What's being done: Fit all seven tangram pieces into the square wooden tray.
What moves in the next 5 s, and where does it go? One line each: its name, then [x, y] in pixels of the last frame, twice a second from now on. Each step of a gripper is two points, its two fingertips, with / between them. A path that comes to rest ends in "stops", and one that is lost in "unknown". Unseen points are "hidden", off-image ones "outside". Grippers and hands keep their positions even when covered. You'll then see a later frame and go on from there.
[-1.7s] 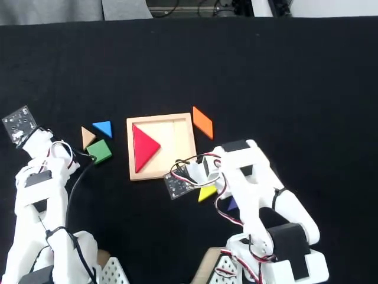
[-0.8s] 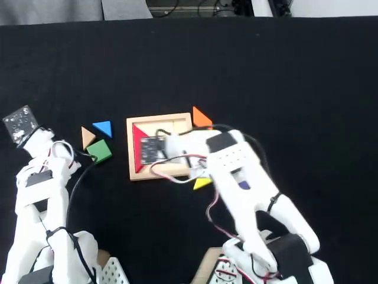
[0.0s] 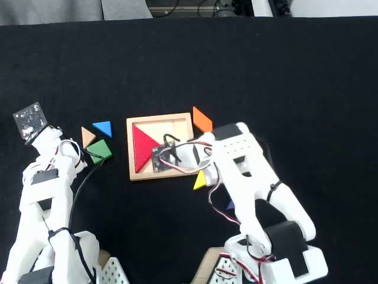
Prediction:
yellow large triangle: [215, 171] [216, 171] [218, 172] [219, 172] [219, 172] [218, 169] [218, 169] [218, 170] [219, 167] [184, 163] [169, 159]
right gripper: [220, 176]/[216, 160] [221, 177]/[217, 161] [222, 178]/[217, 161] [223, 178]/[218, 162] [223, 178]/[219, 162] [221, 177]/[219, 161] [221, 177]/[219, 161] [221, 177]/[219, 162] [221, 175]/[220, 159] [186, 171]/[185, 156] [171, 167]/[170, 151]

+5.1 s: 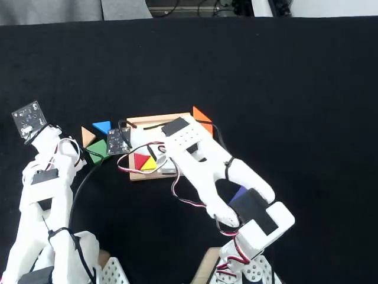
right gripper: [169, 166]/[168, 150] [164, 166]/[162, 151] [164, 166]/[163, 149] [165, 153]/[171, 141] [155, 161]/[162, 150] [154, 164]/[160, 154] [199, 148]/[209, 142] [218, 137]/[231, 129] [211, 133]/[225, 122] [203, 131]/[216, 120] [203, 130]/[216, 120]

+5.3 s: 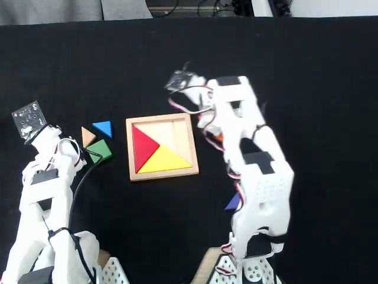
orange parallelogram: [213, 127] [230, 134] [232, 139] [235, 138] [236, 138] [238, 137] [243, 136] [248, 135] [247, 137] [231, 134] [199, 137]
right gripper: [206, 130]/[220, 121] [224, 134]/[240, 130] [225, 137]/[243, 134] [226, 136]/[245, 133] [228, 139]/[246, 135] [229, 141]/[247, 137] [237, 138]/[254, 136] [241, 136]/[258, 135] [238, 139]/[254, 136] [222, 136]/[238, 132] [191, 138]/[206, 135]

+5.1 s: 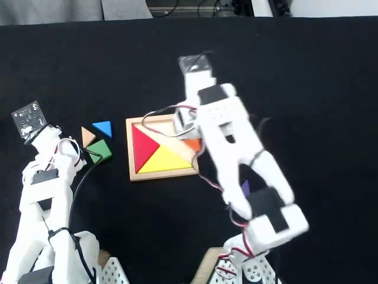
orange parallelogram: [192, 138] [187, 144] [183, 149] stops
left gripper: [67, 172]/[71, 169] [67, 172]/[71, 169] [67, 172]/[71, 169] [67, 172]/[71, 169] [67, 172]/[72, 169] [67, 172]/[72, 169] [68, 172]/[72, 169] [68, 172]/[73, 169] [69, 167]/[76, 163] [72, 154]/[83, 150] [75, 141]/[91, 137]
right gripper: [184, 139]/[199, 137] [178, 144]/[194, 142] [172, 149]/[188, 147] [169, 149]/[183, 146] [178, 136]/[191, 133] [176, 132]/[189, 129] [174, 128]/[186, 124] [193, 126]/[205, 123] [227, 126]/[239, 126] [236, 127]/[247, 128] [244, 129]/[255, 131]

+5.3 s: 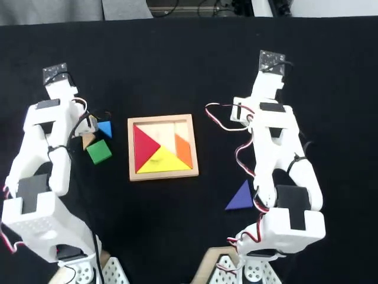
tan small triangle: [87, 137] [87, 138] [86, 140] [89, 142] [92, 143] [92, 143] [93, 144] [88, 142] [80, 138] stops
left gripper: [77, 134]/[96, 129] [78, 135]/[97, 132] [79, 138]/[97, 137] [83, 139]/[103, 140] [86, 140]/[106, 143] [85, 137]/[105, 141] [87, 140]/[106, 146] [81, 137]/[99, 142] [71, 130]/[86, 137] [71, 131]/[86, 139] [73, 134]/[87, 143]

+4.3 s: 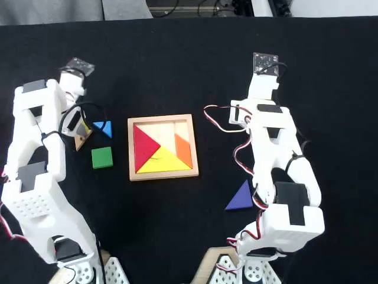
tan small triangle: [80, 138] [80, 138] [80, 138] [80, 137] [82, 126] [113, 129] [163, 142] [171, 143] stops
left gripper: [70, 128]/[84, 136] [72, 135]/[87, 143] [73, 134]/[87, 143] [74, 134]/[86, 142] [77, 122]/[90, 127] [109, 126]/[122, 128] [159, 140]/[173, 140] [168, 143]/[181, 142] [167, 143]/[182, 142] [165, 134]/[184, 131] [166, 134]/[186, 131]
right gripper: [249, 133]/[259, 134] [249, 133]/[259, 134] [249, 133]/[259, 134] [249, 133]/[259, 134] [249, 132]/[259, 133] [251, 132]/[262, 133] [256, 131]/[267, 133] stops

